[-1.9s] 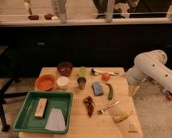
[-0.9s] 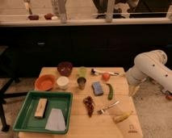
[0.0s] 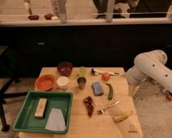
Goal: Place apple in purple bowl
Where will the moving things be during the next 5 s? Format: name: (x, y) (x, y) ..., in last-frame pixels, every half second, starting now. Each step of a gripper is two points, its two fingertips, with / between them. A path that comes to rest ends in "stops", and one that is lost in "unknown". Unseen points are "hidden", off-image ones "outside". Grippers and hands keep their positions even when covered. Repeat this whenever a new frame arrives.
robot's right gripper: (130, 96)/(120, 78) (130, 96)/(120, 78) (127, 91)/(114, 76) (125, 89)/(110, 77) (123, 88)/(108, 77) (123, 88)/(108, 77) (122, 87)/(106, 77) (122, 84)/(106, 75) (120, 81)/(105, 74) (118, 81)/(103, 74) (116, 80)/(101, 75)

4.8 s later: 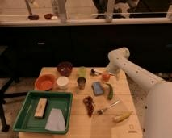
red apple: (106, 77) (106, 77) (106, 77) (106, 77) (106, 77) (106, 77) (106, 77) (105, 76) (103, 75) (100, 74) (94, 73)
robot's right gripper: (117, 80)/(102, 75) (115, 80)/(100, 75) (113, 80)/(99, 75) (114, 80)/(99, 76) (114, 80)/(99, 76) (110, 80)/(102, 78) (106, 79)/(105, 79) (105, 77)/(104, 77) (103, 76)/(102, 76) (101, 75)/(100, 75) (94, 74)/(93, 74)

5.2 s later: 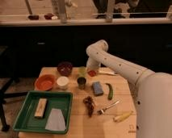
red apple: (92, 72) (91, 72) (89, 71) (84, 69) (77, 67) (73, 66) (71, 66) (70, 64) (68, 63) stops
robot's right gripper: (91, 74)/(90, 74) (88, 73)/(87, 73) (88, 73)/(87, 73) (85, 72)/(84, 71) (75, 68)/(74, 68) (73, 66)/(72, 66) (71, 66)/(70, 66) (69, 65)/(68, 65) (67, 63)/(66, 63) (67, 63)/(65, 63) (72, 63)/(61, 63)

